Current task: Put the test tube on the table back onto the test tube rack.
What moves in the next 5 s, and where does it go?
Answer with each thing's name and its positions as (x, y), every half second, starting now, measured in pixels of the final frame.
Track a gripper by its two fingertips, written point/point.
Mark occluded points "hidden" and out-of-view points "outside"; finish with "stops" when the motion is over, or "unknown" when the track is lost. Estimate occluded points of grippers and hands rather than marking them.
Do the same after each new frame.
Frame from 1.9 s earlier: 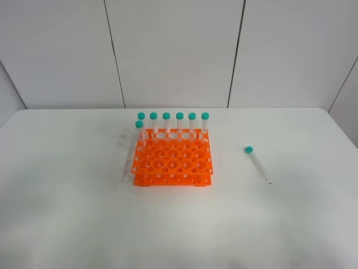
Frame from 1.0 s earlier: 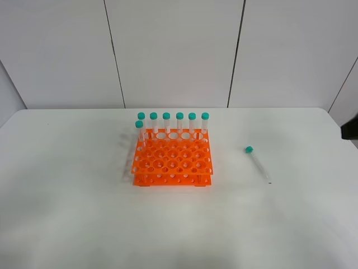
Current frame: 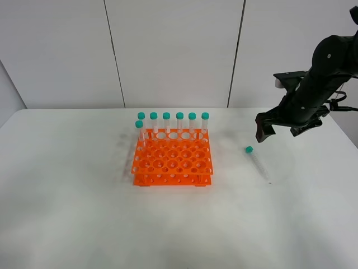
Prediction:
clear test tube with green cap: (258, 164) (258, 164) (258, 164) (258, 164) (260, 164) (262, 148) (262, 110) (232, 113) (191, 134) (202, 141) (201, 137)
right gripper: (260, 142)/(294, 136) (252, 157)/(284, 152) (249, 165)/(281, 161) (249, 171)/(279, 167) (256, 171)/(272, 169) (261, 156)/(268, 154) (263, 120)/(268, 118) (235, 128)/(240, 124) (198, 153)/(204, 148) (206, 156)/(213, 152) (203, 151)/(211, 147)

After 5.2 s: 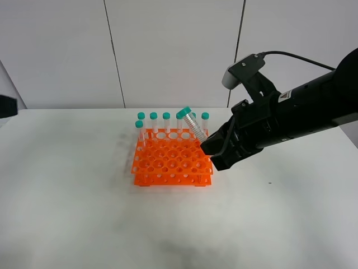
clear test tube with green cap: (200, 136) (198, 133) (198, 128) (199, 124) (199, 123) stops
left gripper: (17, 106)/(7, 117) (107, 82)/(90, 97) (161, 85)/(145, 101) (189, 90)/(171, 106) (191, 89)/(176, 105) (194, 89)/(181, 104) (195, 84)/(183, 99) (199, 82)/(185, 96) (203, 89)/(187, 102) (200, 91)/(189, 100) (199, 91)/(189, 99)
right gripper: (202, 150)/(210, 146) (200, 148)/(208, 144) (200, 142)/(208, 138) (200, 138)/(208, 134) (200, 136)/(208, 133) stops

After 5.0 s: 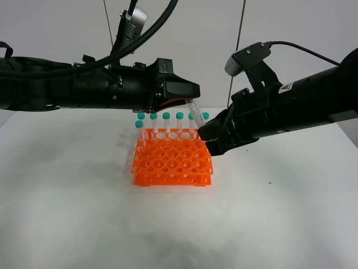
clear test tube with green cap: (200, 122) (201, 122) (201, 122) (201, 122) (201, 122) (201, 123) (201, 123) (201, 123) (201, 122) (188, 120) (145, 117)
left gripper: (199, 91)/(189, 99) (200, 91)/(190, 99) (200, 91)/(190, 99) (200, 91)/(190, 99) (200, 91)/(190, 99) (200, 91)/(190, 99) (200, 91)/(190, 99) (200, 91)/(190, 99) (199, 91)/(189, 99) (189, 92)/(179, 99) (150, 99)/(140, 99)
right gripper: (199, 135)/(208, 132) (187, 144)/(212, 126) (207, 138)/(240, 117) (256, 134)/(298, 122) (306, 131)/(356, 127) outside outside outside outside outside outside

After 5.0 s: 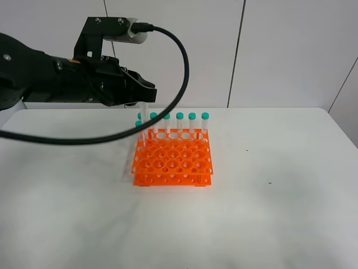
clear test tube with green cap: (145, 117) (150, 128) (156, 130) (156, 130) (155, 129) (155, 129) (155, 130) (156, 130) (156, 133) (156, 136) (156, 139)
left gripper: (150, 99)/(140, 99) (155, 115)/(145, 114) (159, 118)/(151, 116) (158, 117)/(150, 116) (158, 115)/(149, 115) (157, 115)/(149, 115) (157, 116)/(149, 116) (158, 116)/(150, 116) (158, 119)/(150, 119) (158, 124)/(150, 123) (158, 127)/(150, 126)

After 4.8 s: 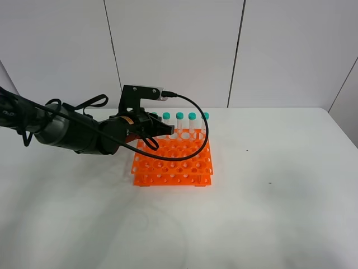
left gripper: (158, 126)/(149, 126) (158, 128)/(150, 127) (159, 129)/(150, 128) (159, 129)/(150, 128) (158, 130)/(149, 129) (158, 130)/(149, 130) (159, 131)/(149, 130) (161, 129)/(143, 127) (152, 127)/(132, 125) (142, 125)/(122, 122) (112, 132)/(89, 131)

